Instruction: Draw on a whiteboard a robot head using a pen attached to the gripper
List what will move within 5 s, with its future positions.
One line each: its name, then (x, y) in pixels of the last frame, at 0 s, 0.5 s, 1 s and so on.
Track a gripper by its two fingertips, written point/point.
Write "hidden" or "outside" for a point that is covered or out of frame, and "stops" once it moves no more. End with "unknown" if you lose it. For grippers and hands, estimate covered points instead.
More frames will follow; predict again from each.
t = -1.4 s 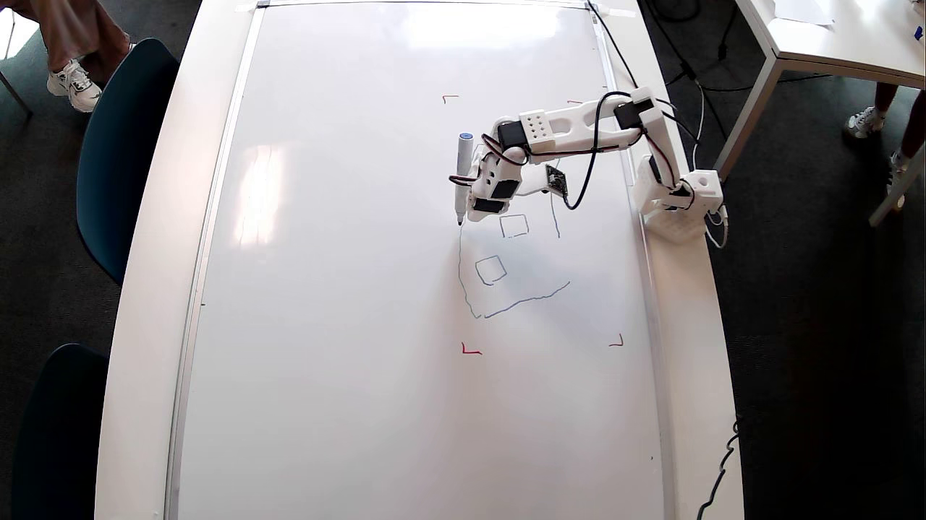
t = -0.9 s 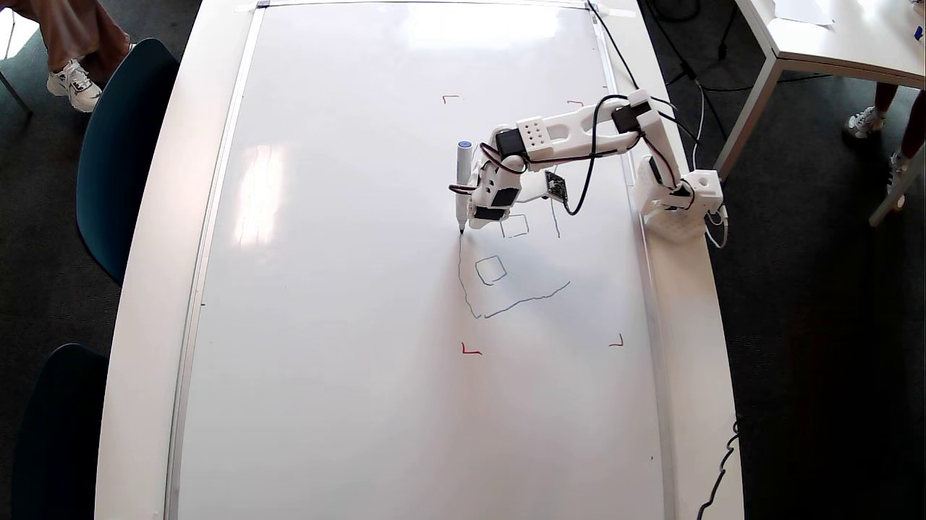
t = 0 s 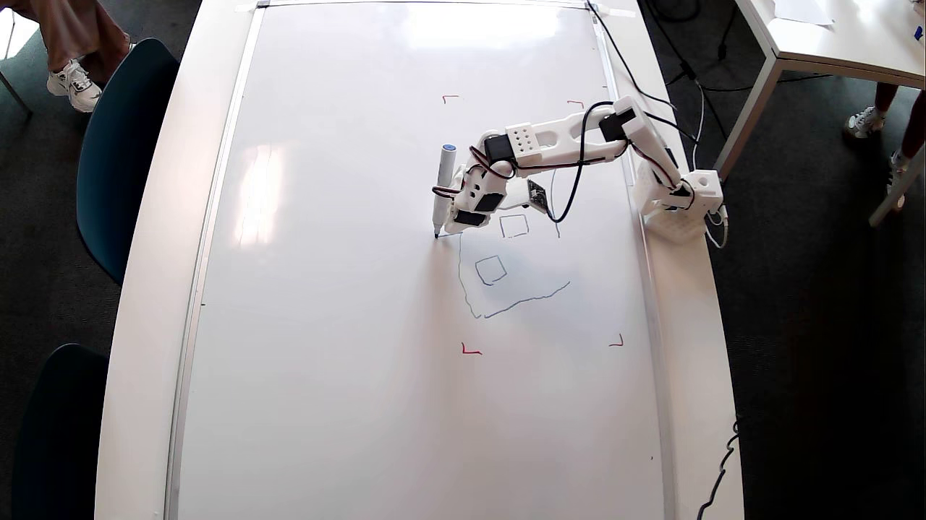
white marker pen: (443, 191) (439, 194) (434, 199) (438, 189) (444, 176) (451, 161) (481, 141) (532, 116) (567, 92) (608, 68) (650, 59)
gripper: (461, 240)/(461, 240) (464, 249)/(463, 249) (450, 248)/(450, 248) (453, 237)/(453, 237) (462, 238)/(462, 238) (461, 232)/(461, 231) (466, 197)/(466, 197) (509, 167)/(509, 167) (536, 118)/(536, 118) (592, 73)/(592, 72) (679, 40)/(679, 40)

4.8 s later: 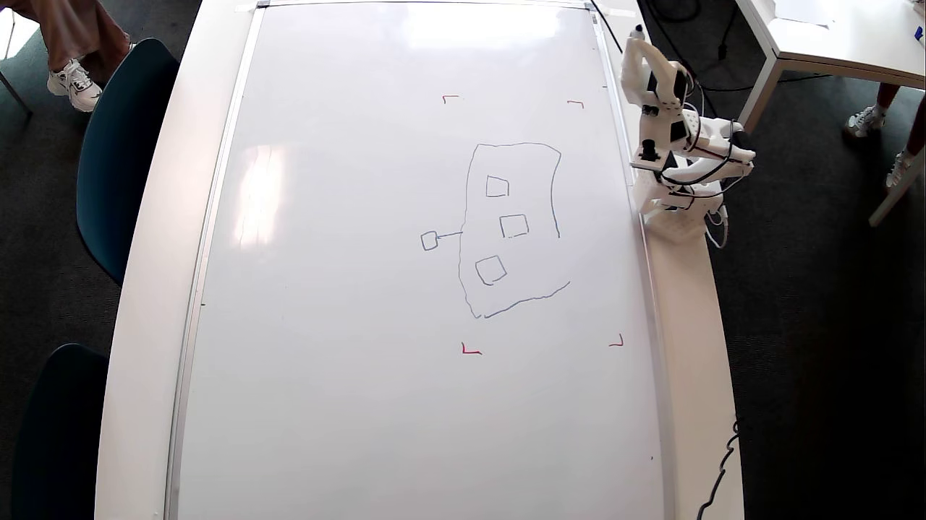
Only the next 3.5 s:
white marker pen: (632, 58) (676, 61) (667, 62) (684, 61) (703, 64) stops
gripper: (638, 48)/(638, 48) (704, 52)/(704, 51) (706, 52)/(706, 52) (727, 50)/(727, 50) (754, 61)/(754, 61) stops

